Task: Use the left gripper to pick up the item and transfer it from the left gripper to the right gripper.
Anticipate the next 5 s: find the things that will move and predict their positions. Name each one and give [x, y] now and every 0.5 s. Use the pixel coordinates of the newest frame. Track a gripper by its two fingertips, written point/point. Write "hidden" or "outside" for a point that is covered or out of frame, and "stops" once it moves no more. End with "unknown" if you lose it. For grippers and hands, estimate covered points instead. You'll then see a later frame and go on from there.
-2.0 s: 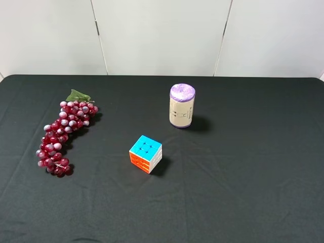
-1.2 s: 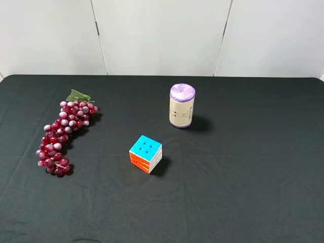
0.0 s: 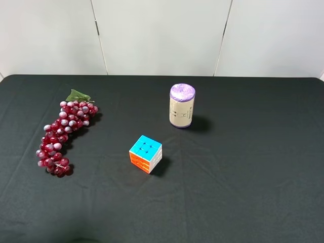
bunch of red grapes: [64, 130] [64, 130] [64, 130] [64, 130] [64, 130] [64, 130] [66, 130] [67, 127] [65, 120] [49, 118] [39, 109]
left gripper: outside outside [0, 148]/[47, 141] [22, 161]/[70, 156] [37, 167]/[80, 160] [42, 168]/[78, 161] [48, 162]/[65, 159] [48, 155]/[63, 152] [38, 133]/[56, 134] [22, 114]/[37, 113] [6, 92]/[18, 90]

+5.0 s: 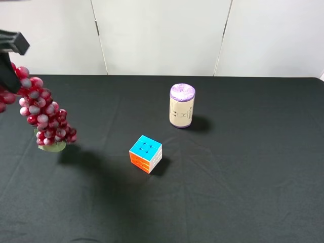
bunch of red grapes: [39, 109] [41, 97] [41, 97] [41, 86] [45, 56] [67, 58] [81, 52] [143, 64] [176, 83] [179, 83] [183, 86]
left gripper: [6, 92]/[18, 90] [5, 79]/[16, 76] [5, 79]/[16, 76] [11, 64]/[21, 63] [13, 27]/[22, 26] [39, 26]/[48, 25] [69, 22]/[75, 20] [134, 36]/[138, 37] [170, 53]/[173, 57] [176, 57]/[179, 61] [177, 58]/[180, 63]
right gripper: outside outside outside outside outside outside outside [303, 127]/[323, 106] [270, 103]/[308, 83] [216, 111]/[249, 81] [170, 124]/[197, 93]

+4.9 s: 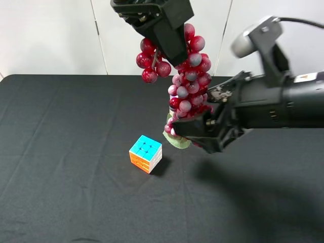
bunch of red grapes: [184, 86] [176, 84] [175, 84] [174, 85] [178, 91] [173, 102] stops
left gripper: [177, 58]/[180, 63] [175, 58]/[178, 62] [174, 58]/[177, 62] [175, 57]/[179, 62] [178, 38]/[208, 59] [177, 28]/[201, 50] outside outside outside outside outside
right gripper: [174, 127]/[201, 94] [151, 111]/[176, 84] [160, 102]/[171, 90] [163, 100]/[169, 92] stops

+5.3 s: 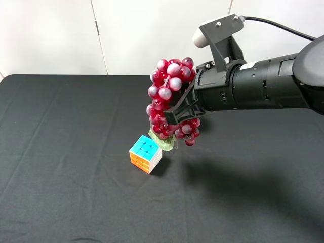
bunch of red grapes: [173, 102] [173, 102] [173, 102] [178, 100] [205, 95] [251, 100] [262, 127] [258, 138] [257, 139] stops
right gripper: [162, 101]/[169, 93] [162, 101]/[169, 93] [162, 100]/[169, 93] [169, 97]/[175, 89] [197, 88]/[203, 83] [245, 93]/[253, 88] [257, 123]/[268, 122] [255, 139]/[267, 137] [248, 140]/[271, 139] [241, 140]/[277, 140] [255, 121]/[295, 121]

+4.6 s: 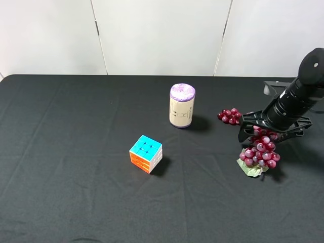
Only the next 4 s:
right gripper: [240, 140]/[277, 140] [257, 118]/[297, 119] [294, 119]/[314, 122] [315, 120]/[323, 124] outside outside outside outside outside

